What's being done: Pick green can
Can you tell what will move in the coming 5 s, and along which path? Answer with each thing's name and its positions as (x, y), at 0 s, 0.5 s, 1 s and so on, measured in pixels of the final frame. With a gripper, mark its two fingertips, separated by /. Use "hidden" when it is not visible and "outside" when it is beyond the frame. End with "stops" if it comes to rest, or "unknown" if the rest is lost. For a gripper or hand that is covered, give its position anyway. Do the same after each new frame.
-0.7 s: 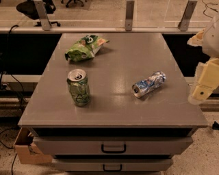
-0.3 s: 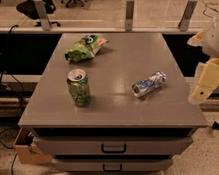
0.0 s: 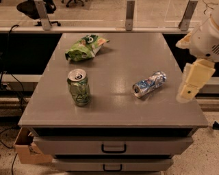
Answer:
green soda can: (79, 87) (79, 87) (79, 87) (79, 87) (79, 87) (79, 87) (79, 87) (79, 88) (79, 88) (79, 88) (83, 79)
robot gripper: (181, 100)/(177, 45) (159, 103)/(157, 52) (143, 105)/(139, 56) (131, 107)/(126, 57) (120, 105)/(116, 55) (106, 104)/(102, 55) (92, 103)/(87, 54) (81, 102)/(76, 57) (76, 98)/(71, 67) (72, 94)/(69, 72) (75, 84)/(72, 63)

